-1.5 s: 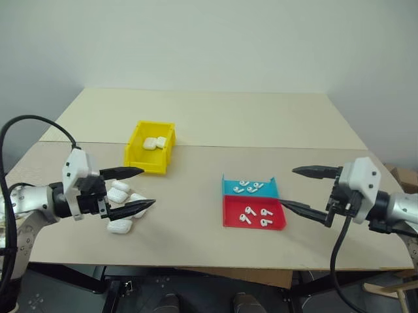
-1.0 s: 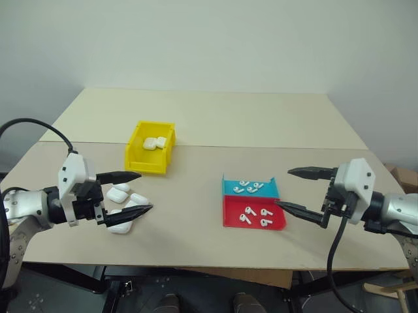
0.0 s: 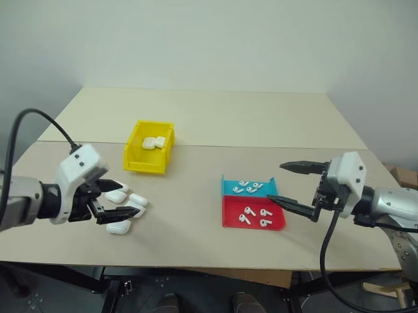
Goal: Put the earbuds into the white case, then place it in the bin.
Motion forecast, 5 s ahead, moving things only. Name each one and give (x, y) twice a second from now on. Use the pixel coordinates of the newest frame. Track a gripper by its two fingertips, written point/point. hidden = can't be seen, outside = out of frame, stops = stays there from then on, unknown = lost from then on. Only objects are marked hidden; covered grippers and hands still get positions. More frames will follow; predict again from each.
white earbud case: (120, 222) (120, 222) (120, 222) (123, 221) (126, 220) (126, 220) (126, 220) (130, 213) (141, 170) (168, 146) (186, 167)
left gripper: (123, 186)/(140, 210) (115, 194)/(131, 218) (106, 202)/(122, 226) (116, 204)/(132, 227) (126, 200)/(142, 221) (121, 206)/(137, 225) (125, 208)/(143, 224) (125, 207)/(143, 216) (138, 167)/(158, 175) (169, 142)/(184, 156) (199, 157)/(195, 184)
right gripper: (280, 166)/(266, 196) (279, 164)/(266, 194) (279, 163)/(265, 191) (278, 164)/(265, 193) (277, 164)/(265, 193) (277, 167)/(264, 196) (277, 166)/(264, 195) (277, 165)/(264, 194) (276, 160)/(261, 188) (273, 154)/(258, 182) (266, 158)/(254, 188)

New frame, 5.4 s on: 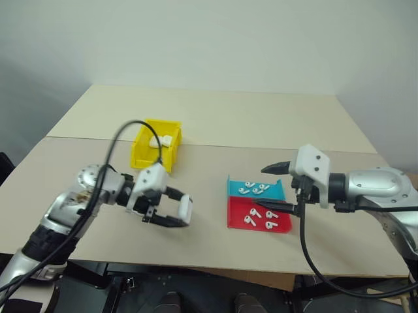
white earbud case: (185, 209) (173, 224) (175, 227) (177, 228) (177, 228) (175, 230) (180, 212) (186, 194) (190, 179) (190, 182) (190, 183)
left gripper: (191, 200)/(188, 224) (179, 212)/(173, 237) (177, 213)/(168, 236) (176, 215)/(167, 237) (178, 217)/(167, 239) (177, 221)/(168, 240) (183, 204)/(180, 226) (190, 186)/(191, 213) (195, 172)/(201, 203) (195, 174)/(201, 206) (195, 175)/(201, 207)
right gripper: (261, 171)/(251, 201) (258, 175)/(248, 205) (256, 178)/(247, 207) (257, 178)/(247, 207) (257, 181)/(247, 209) (257, 181)/(246, 209) (253, 191)/(246, 216) (250, 201)/(246, 223) (247, 209)/(246, 228) (246, 210)/(244, 227) (245, 213)/(242, 225)

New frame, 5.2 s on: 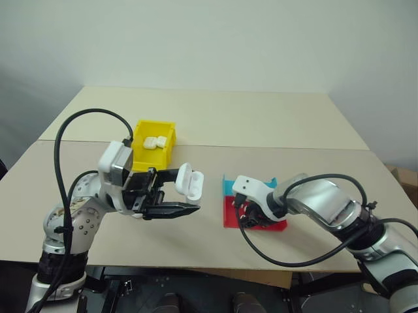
white earbud case: (190, 183) (189, 183) (194, 178) (203, 163) (208, 158) (209, 159) (210, 159) (203, 159) (198, 159) (194, 161) (193, 163)
white earbud: (246, 219) hidden (241, 182) (232, 134) (215, 138) (214, 143) (215, 145) (209, 149) (204, 152) (200, 154) (199, 155)
left gripper: (195, 175)/(201, 207) (195, 175)/(201, 207) (198, 171)/(204, 202) (206, 157)/(214, 186) (211, 152)/(219, 179) (212, 153)/(220, 181) (213, 153)/(221, 181) (207, 152)/(215, 180) (201, 152)/(209, 180) (198, 154)/(206, 183) (197, 156)/(205, 185)
right gripper: (245, 215)/(241, 224) (244, 215)/(241, 220) (242, 178)/(238, 184) (234, 127)/(227, 134) (216, 129)/(208, 139) (214, 133)/(207, 145) (215, 136)/(208, 147) (235, 140)/(229, 160) (250, 148)/(247, 172) (248, 171)/(250, 187) (248, 182)/(252, 194)

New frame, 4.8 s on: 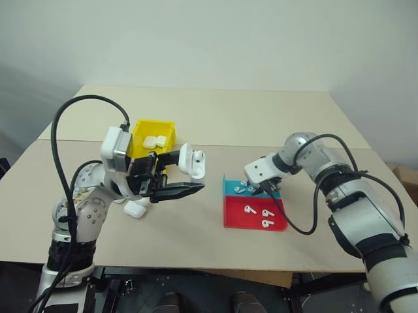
white earbud case: (193, 163) (193, 163) (193, 163) (198, 158) (204, 153) (210, 149) (210, 151) (210, 151) (229, 155) (228, 160) (207, 158)
white earbud: (199, 155) (199, 155) (199, 155) (204, 151) (210, 146) (215, 142) (216, 143) (215, 144) (233, 150) hidden hidden
white earbud: (252, 190) (252, 190) (252, 190) (247, 167) (243, 145) (228, 133) (215, 151) (214, 155) (234, 160) hidden hidden
left gripper: (197, 156)/(205, 185) (197, 156)/(205, 185) (197, 156)/(205, 185) (202, 152)/(210, 180) (207, 147)/(216, 174) (212, 143)/(221, 170) (213, 145)/(221, 171) (212, 146)/(220, 171) (231, 149)/(238, 172) (230, 152)/(236, 174) (202, 144)/(213, 159)
right gripper: (248, 181)/(251, 194) (249, 183)/(252, 194) (250, 186)/(252, 194) (247, 162)/(246, 170) (245, 138)/(241, 147) (231, 125)/(224, 134) (217, 142)/(210, 152) (225, 153)/(220, 173) (220, 130)/(219, 134) (227, 146)/(225, 149) (233, 152)/(232, 155)

